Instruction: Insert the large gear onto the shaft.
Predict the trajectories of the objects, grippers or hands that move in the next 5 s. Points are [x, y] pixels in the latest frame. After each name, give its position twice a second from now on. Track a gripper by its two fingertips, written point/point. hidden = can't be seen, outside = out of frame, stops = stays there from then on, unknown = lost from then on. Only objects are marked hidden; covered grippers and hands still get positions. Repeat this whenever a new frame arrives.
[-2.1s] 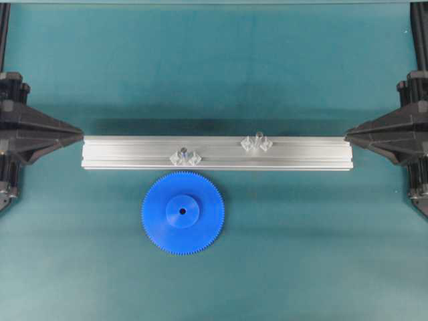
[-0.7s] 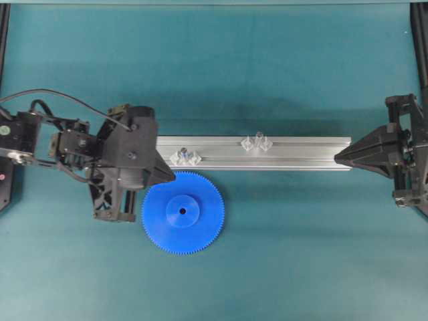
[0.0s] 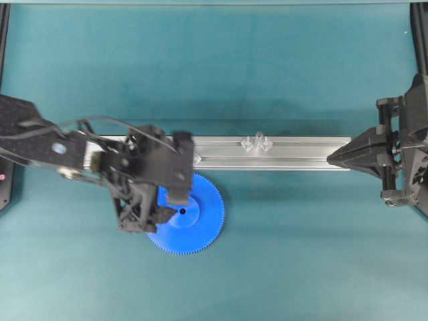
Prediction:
large blue gear: [183, 213] [183, 213] [183, 213] [183, 213] [183, 213] [183, 213] [182, 213] [185, 212] [198, 211] [226, 168] [249, 151]
robot's left gripper: [182, 170]/[176, 217] [189, 181]/[182, 224] [191, 183]/[184, 226] [192, 191]/[185, 234] [193, 193]/[186, 235] [191, 195]/[185, 233] [191, 196]/[185, 232] [190, 194]/[184, 230] [211, 192]/[200, 230] [237, 148]/[225, 187] [265, 131]/[251, 168]
robot's right gripper: [331, 158]/[331, 155] [333, 157]/[333, 154] [344, 156]/[344, 153] [346, 156]/[345, 153] [347, 156]/[347, 153] [347, 155]/[347, 153] [347, 156]/[347, 153] [347, 156]/[347, 153] [348, 157]/[348, 154] [353, 155]/[353, 153] [357, 155]/[357, 152]

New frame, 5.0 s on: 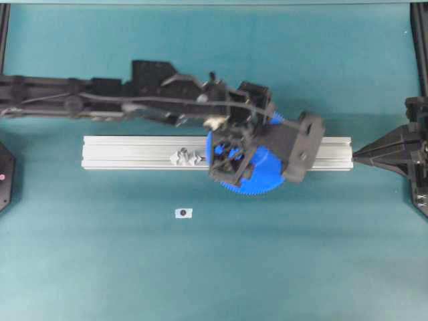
large blue gear: [249, 151] [258, 142] [259, 138] [258, 135] [259, 134] [259, 134] [259, 134] [258, 136] [258, 139] stops
robot's left gripper: [265, 131]/[251, 168] [276, 123]/[262, 159] [270, 114]/[258, 150] [266, 109]/[254, 144] [274, 107]/[261, 143] [274, 106]/[262, 143] [275, 103]/[263, 144] [271, 108]/[260, 148] [272, 106]/[261, 147] [262, 104]/[250, 147] [231, 100]/[223, 145]
robot's right gripper: [357, 155]/[357, 152] [358, 155]/[357, 152] [359, 155]/[358, 152] [359, 155]/[358, 152] [359, 155]/[358, 152] [359, 155]/[358, 152] [359, 155]/[358, 152] [359, 155]/[359, 152] [359, 155]/[359, 152] [361, 154]/[361, 151] [369, 153]/[369, 150]

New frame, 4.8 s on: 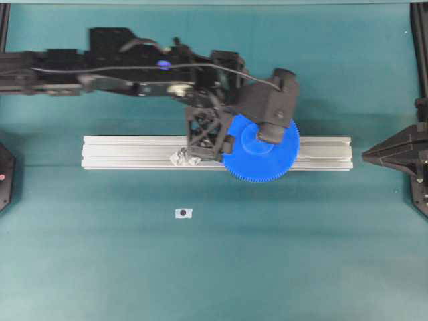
robot's left gripper: [244, 103]/[233, 147] [204, 98]/[198, 145] [172, 98]/[167, 146] [139, 105]/[137, 154] [119, 121]/[115, 171] [108, 129]/[104, 178] [88, 132]/[84, 175] [74, 134]/[70, 174] [73, 136]/[70, 174] [71, 140]/[69, 177] [68, 142]/[65, 178]
robot's right gripper: [366, 155]/[366, 153] [372, 135]/[373, 133] [380, 132]/[380, 129] [383, 132]/[384, 129] [385, 131]/[385, 128] [381, 130]/[381, 128] stops

